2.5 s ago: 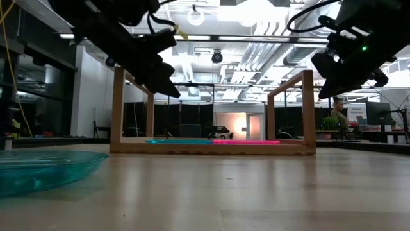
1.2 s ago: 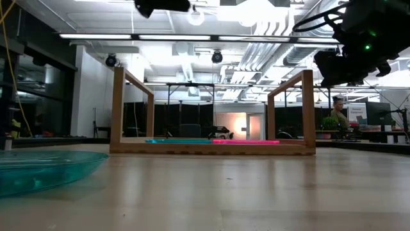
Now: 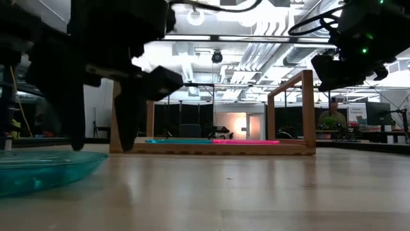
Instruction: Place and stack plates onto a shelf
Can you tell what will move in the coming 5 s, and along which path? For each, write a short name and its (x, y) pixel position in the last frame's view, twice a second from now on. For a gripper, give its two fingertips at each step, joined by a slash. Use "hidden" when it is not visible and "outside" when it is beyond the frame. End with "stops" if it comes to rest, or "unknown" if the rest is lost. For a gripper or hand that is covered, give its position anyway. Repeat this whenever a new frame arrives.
translucent teal plate: (36, 172) (36, 172) (46, 158) (154, 121) (202, 83) (187, 111) (190, 123) (187, 124) (185, 125) stops
robot's left gripper: (128, 148)/(84, 147) (110, 179)/(62, 178) (101, 174)/(99, 174) (176, 84)/(176, 84) (198, 57)/(198, 57) (183, 90)/(183, 90) (185, 105)/(185, 105) (181, 107)/(181, 107) stops

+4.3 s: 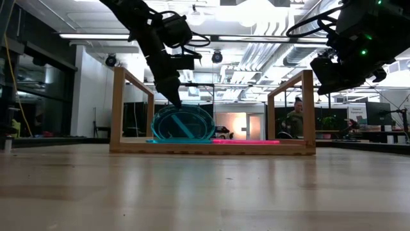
translucent teal plate: (183, 125) (183, 125) (183, 125) (185, 124) (184, 124) (182, 141) stops
robot's left gripper: (180, 108)/(180, 108) (180, 108)/(180, 108) (184, 108)/(184, 108) (189, 106)/(189, 106) (188, 107)/(188, 107) (189, 105)/(188, 107) (201, 68)/(202, 67) (213, 21)/(213, 21) (201, 17)/(201, 17) (157, 62)/(157, 62) (161, 90)/(161, 90)

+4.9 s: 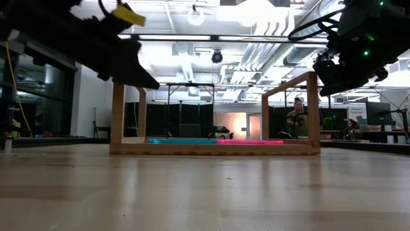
translucent teal plate: (181, 141) (192, 140) (201, 140) (206, 140) (211, 141) (217, 141) stops
wooden shelf: (213, 116) (224, 117) (233, 118) (238, 119) (244, 119) (250, 119) stops
blue plate: (181, 142) (192, 141) (201, 141) (206, 142) (211, 142) (217, 142) stops
pink plate: (250, 142) (257, 142) (264, 142) (269, 142) (274, 142) (278, 142) stops
robot's left gripper: (159, 87)/(159, 87) (169, 103)/(169, 103) (179, 97)/(179, 97) (184, 97)/(184, 97) (195, 84)/(195, 84) (199, 78)/(199, 78) (188, 42)/(188, 42) (142, 53)/(142, 53) (121, 51)/(121, 51) (116, 47)/(116, 47) (100, 45)/(100, 45)
robot's right gripper: (321, 94)/(321, 94) (322, 94)/(322, 94) (321, 71)/(321, 71) (341, 69)/(341, 69) (329, 81)/(329, 81) (326, 80)/(326, 80) (324, 79)/(324, 79) stops

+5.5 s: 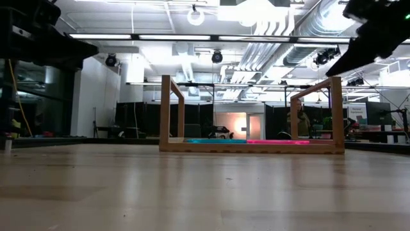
robot's right gripper: (326, 76)/(326, 76) (337, 32)/(337, 32) (324, 28)/(324, 28) (332, 41)/(332, 41) (332, 46)/(332, 46) (323, 57)/(323, 57) stops

